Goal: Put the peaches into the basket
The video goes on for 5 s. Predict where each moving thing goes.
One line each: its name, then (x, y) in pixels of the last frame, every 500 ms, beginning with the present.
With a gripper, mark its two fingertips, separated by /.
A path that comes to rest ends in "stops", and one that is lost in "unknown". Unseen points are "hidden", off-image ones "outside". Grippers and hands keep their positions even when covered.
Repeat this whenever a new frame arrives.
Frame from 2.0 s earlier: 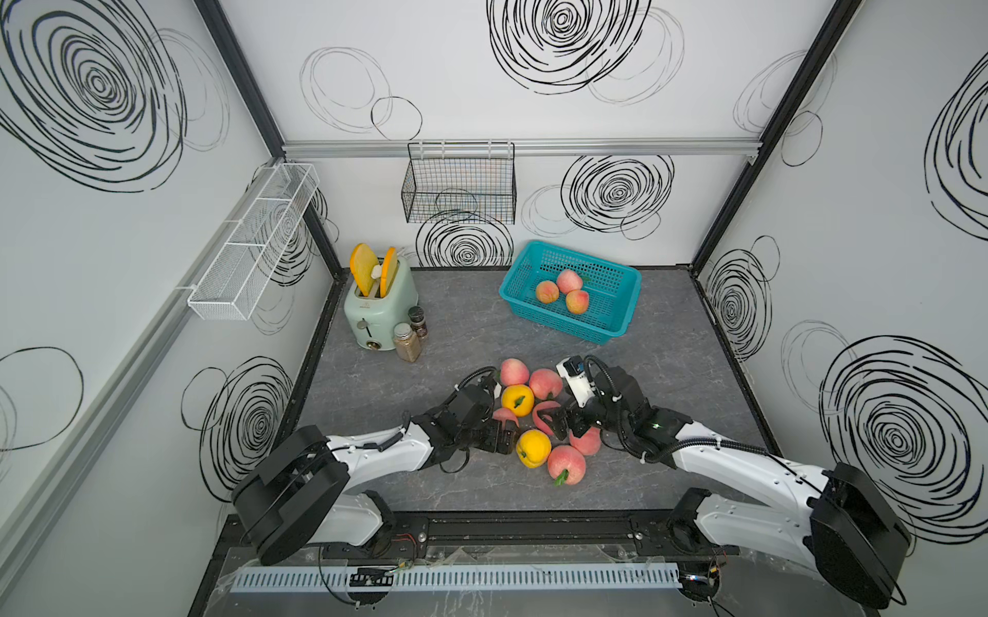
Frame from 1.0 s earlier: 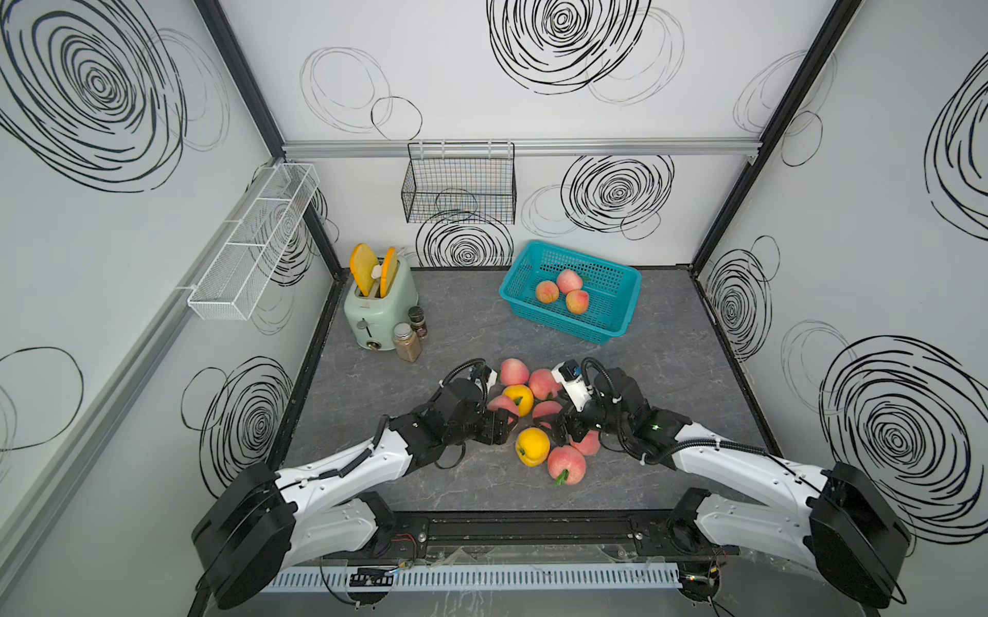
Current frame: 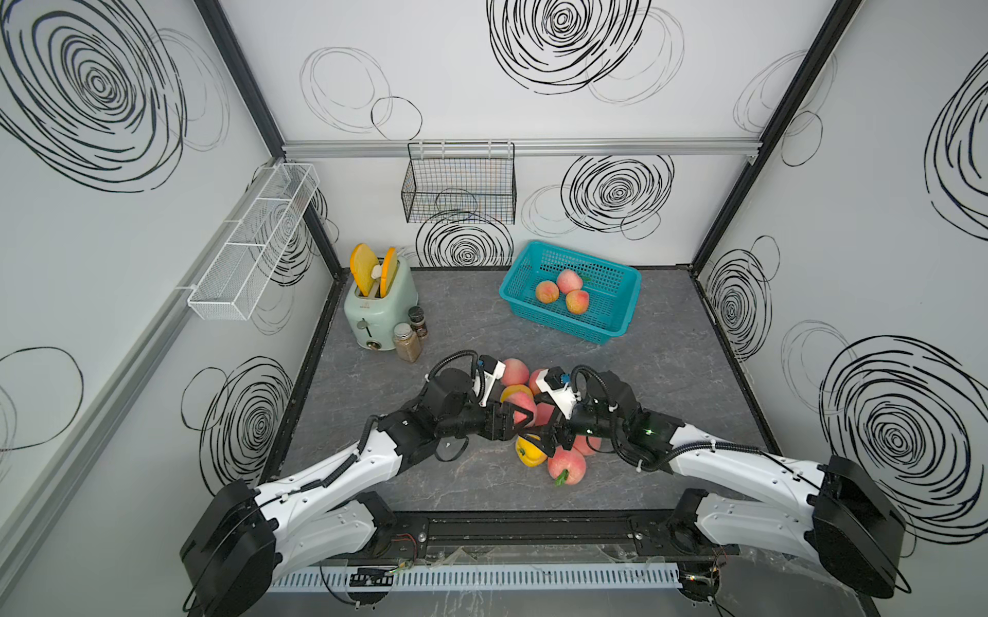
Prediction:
pink peach: (522, 409) (524, 408) (525, 406) (525, 402) (527, 393) (537, 366) (556, 306) (559, 275) (558, 271) (559, 281) (559, 288)
left gripper: (528, 406)/(531, 420) (531, 406)/(533, 419) (531, 404)/(534, 417) (530, 398)/(534, 413) (526, 391)/(531, 407) (509, 378)/(513, 391) (508, 375)/(512, 387) (509, 372)/(513, 386) stops
right gripper: (529, 403)/(517, 433) (526, 398)/(516, 430) (524, 396)/(516, 426) (523, 395)/(517, 422) (523, 389)/(519, 413) (530, 367)/(527, 386) (547, 304)/(543, 318) (550, 272)/(545, 283) (548, 268)/(545, 279) (549, 278)/(546, 289) (551, 285)/(548, 297)

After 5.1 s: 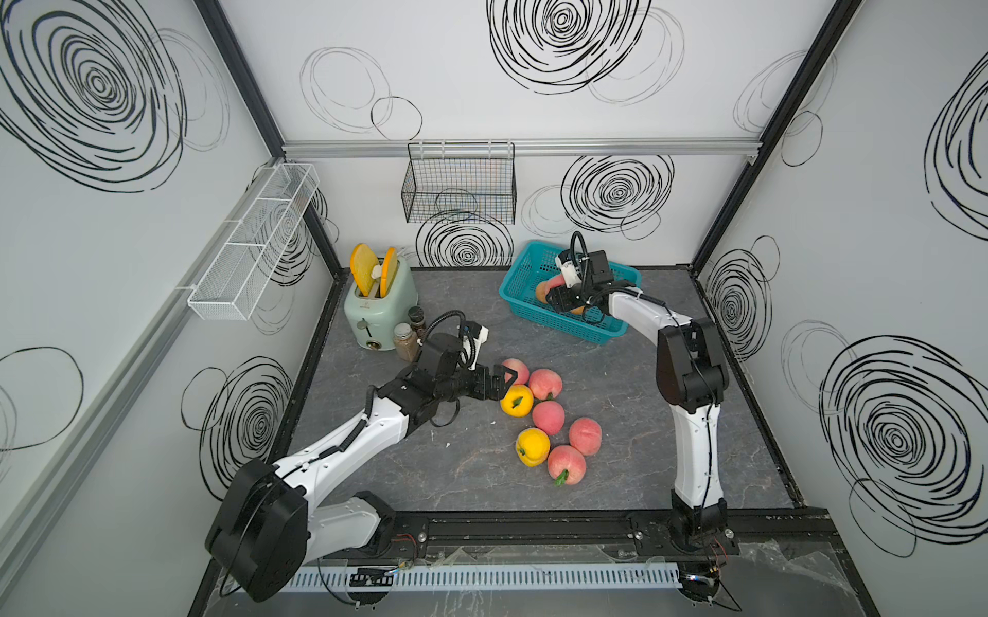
right gripper: (551, 285)/(548, 298) (551, 288)/(548, 301) (551, 289)/(548, 301) (551, 290)/(548, 302) (550, 292)/(550, 305) (547, 296)/(555, 313) (545, 288)/(553, 306) (543, 297)/(552, 316) (543, 330)/(554, 350) (543, 363)/(556, 384) (543, 375)/(557, 397)

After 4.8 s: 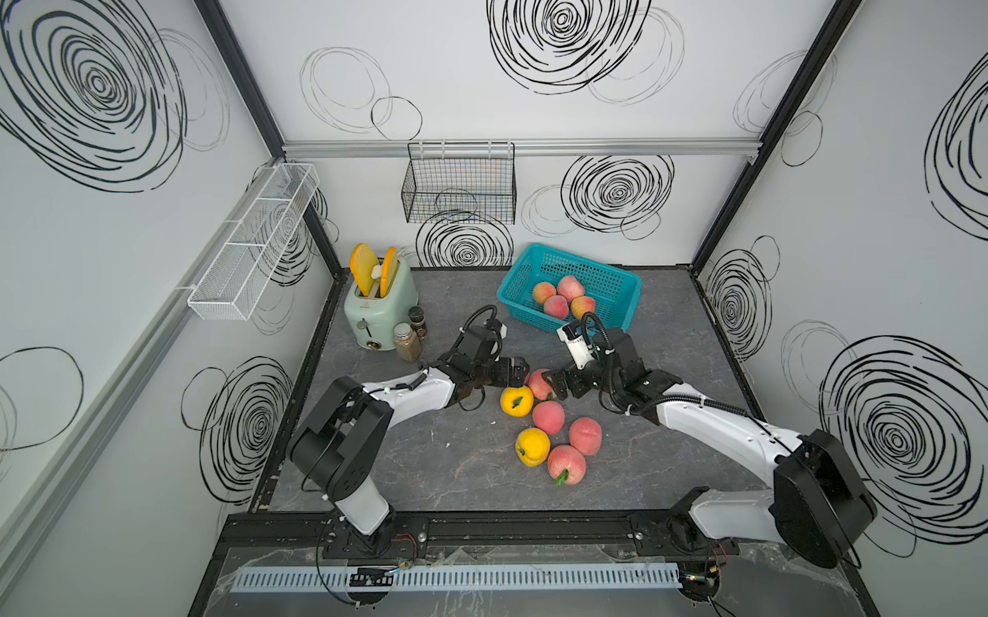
right gripper: (543, 375)/(557, 396) (543, 375)/(557, 398) (543, 375)/(557, 398) (543, 375)/(557, 398) (540, 377)/(556, 400) (529, 383)/(549, 407) (524, 382)/(547, 410) (521, 381)/(543, 411) (519, 380)/(540, 410) (517, 379)/(536, 408) (520, 375)/(520, 396)

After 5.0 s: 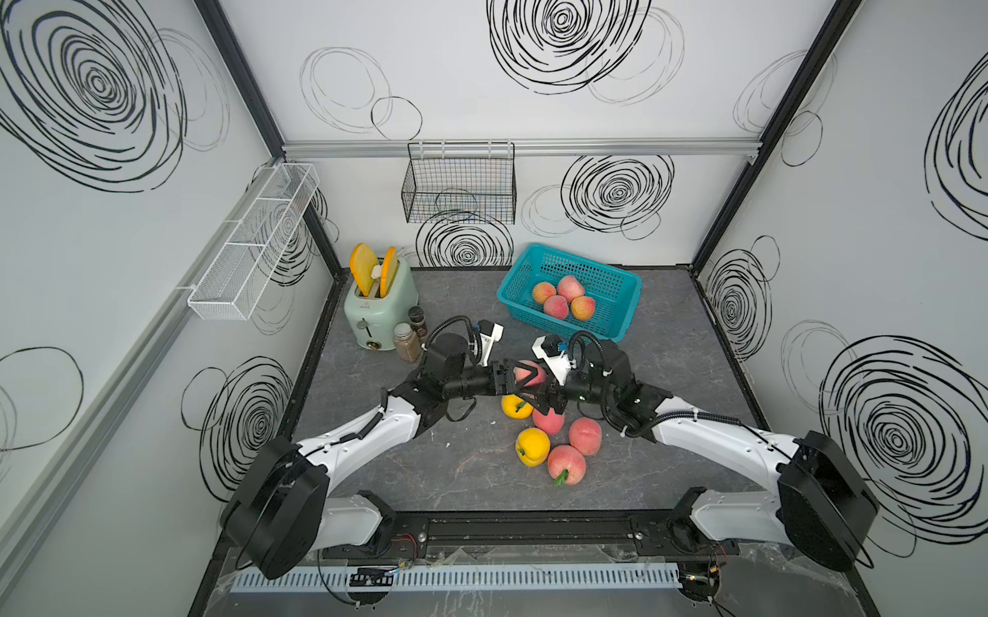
pink peach: (529, 375) (529, 375) (542, 344) (554, 313) (563, 281) (555, 273) (548, 267) stops
left gripper: (534, 366)/(536, 378) (534, 364)/(536, 381) (527, 358)/(527, 376) (519, 351)/(518, 370) (513, 346)/(509, 366) (513, 341)/(508, 361) (514, 337)/(510, 358) (519, 336)/(514, 357) (524, 334)/(519, 355) (528, 331)/(523, 353) (533, 329)/(527, 351)
right gripper: (520, 375)/(520, 396) (522, 375)/(520, 395) (533, 342)/(531, 359) (545, 309)/(541, 323) (554, 276)/(550, 288) (546, 267)/(542, 279) (541, 261)/(536, 272) stops

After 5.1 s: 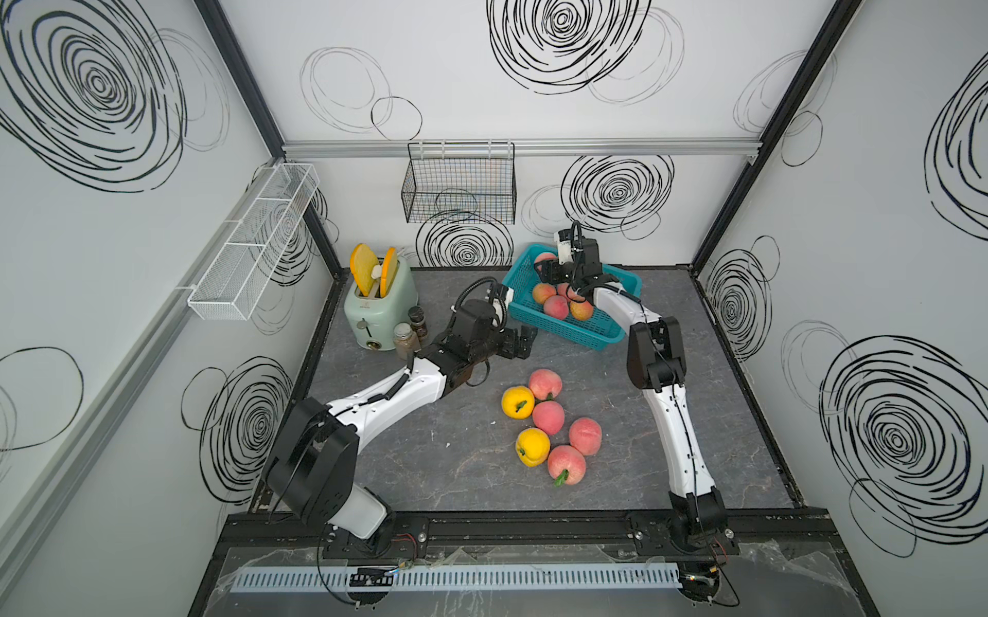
left gripper: (534, 329)/(528, 350) (534, 329)/(528, 350) (534, 329)/(528, 350) (536, 329)/(529, 350) (536, 329)/(529, 350) (535, 328)/(529, 350) (532, 329)/(526, 352) (523, 353)/(518, 378) (520, 386)/(515, 412) (519, 405)/(513, 433) (521, 404)/(515, 433)
right gripper: (540, 261)/(536, 270) (540, 261)/(536, 270) (537, 261)/(533, 270) (539, 263)/(534, 274) (539, 264)/(534, 275) (538, 265)/(535, 276) (534, 270)/(537, 287) (532, 294)/(542, 312) (542, 340)/(554, 361) (550, 385)/(566, 410) (551, 403)/(568, 428)

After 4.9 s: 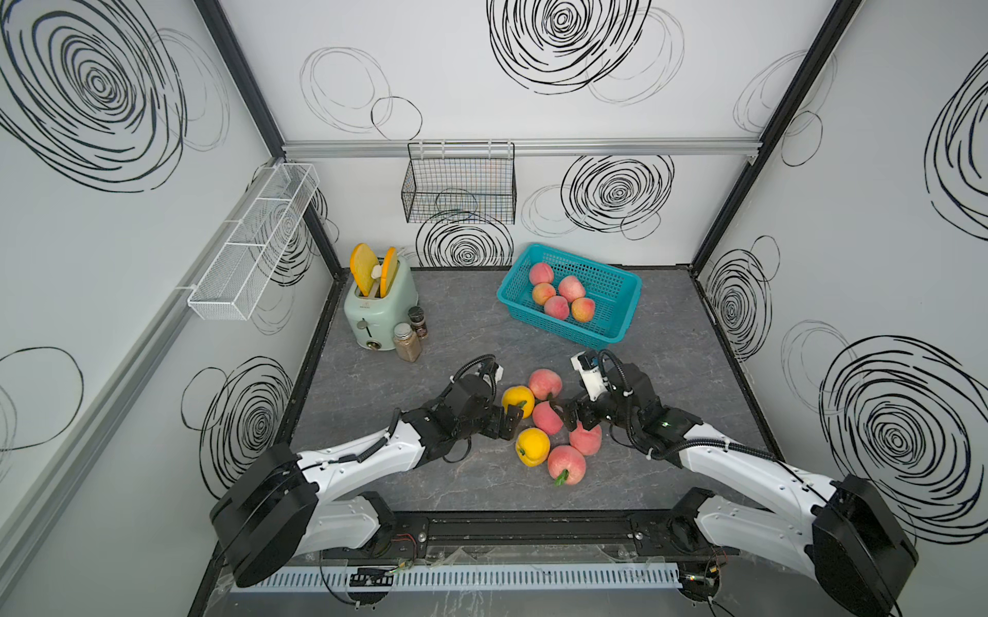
yellow peach: (517, 401) (517, 401) (517, 401) (517, 401) (517, 400) (520, 399) (525, 396) (531, 394) (538, 395) (541, 395) (545, 389)
left gripper: (520, 404)/(514, 433) (525, 402)/(519, 429) (529, 400)/(524, 426) (532, 395)/(527, 422) (532, 394)/(528, 419) (532, 394)/(530, 415) (536, 392)/(534, 410) (540, 389)/(538, 405) stops
right gripper: (551, 403)/(568, 427) (550, 404)/(568, 429) (550, 404)/(568, 430) (551, 403)/(569, 430) (553, 403)/(572, 430) (554, 404)/(574, 430) (550, 408)/(572, 435) (546, 411)/(570, 439) (551, 388)/(542, 420) (547, 385)/(533, 411) (545, 382)/(535, 403)

